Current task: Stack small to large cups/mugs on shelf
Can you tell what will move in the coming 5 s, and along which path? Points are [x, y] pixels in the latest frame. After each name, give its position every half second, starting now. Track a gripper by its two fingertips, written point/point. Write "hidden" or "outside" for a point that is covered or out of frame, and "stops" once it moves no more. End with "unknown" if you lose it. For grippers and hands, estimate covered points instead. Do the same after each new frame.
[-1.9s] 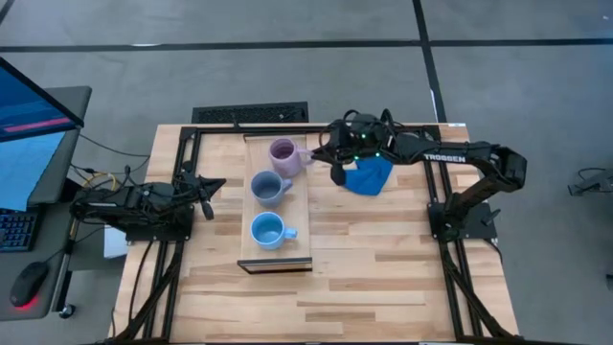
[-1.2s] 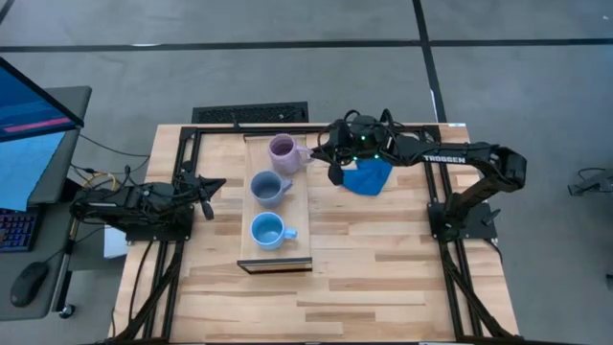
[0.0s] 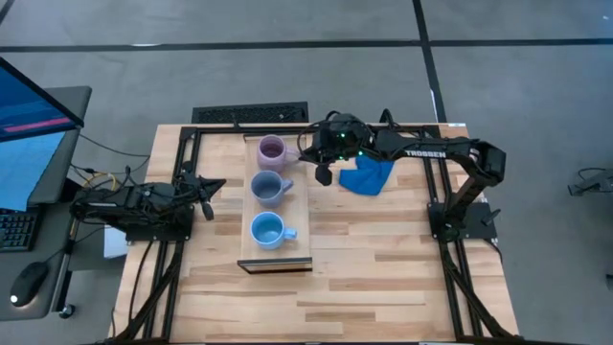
robot's left gripper: [226, 180]/[226, 180] [226, 180]/[226, 180] [226, 180]/[226, 180] [226, 180]/[226, 180] [226, 180]/[226, 180] [226, 180]/[226, 181] [226, 180]/[226, 181] [226, 175]/[226, 175] [220, 163]/[220, 163] [223, 162]/[223, 162] [226, 159]/[226, 159]
robot's right gripper: [299, 158]/[299, 155] [299, 158]/[299, 155] [299, 154]/[299, 152] [301, 152]/[302, 147] [302, 148]/[303, 140] [303, 144]/[304, 137] [305, 144]/[306, 137] [338, 124]/[341, 116] [374, 125]/[378, 117] [379, 135]/[382, 128] [386, 144]/[389, 138]

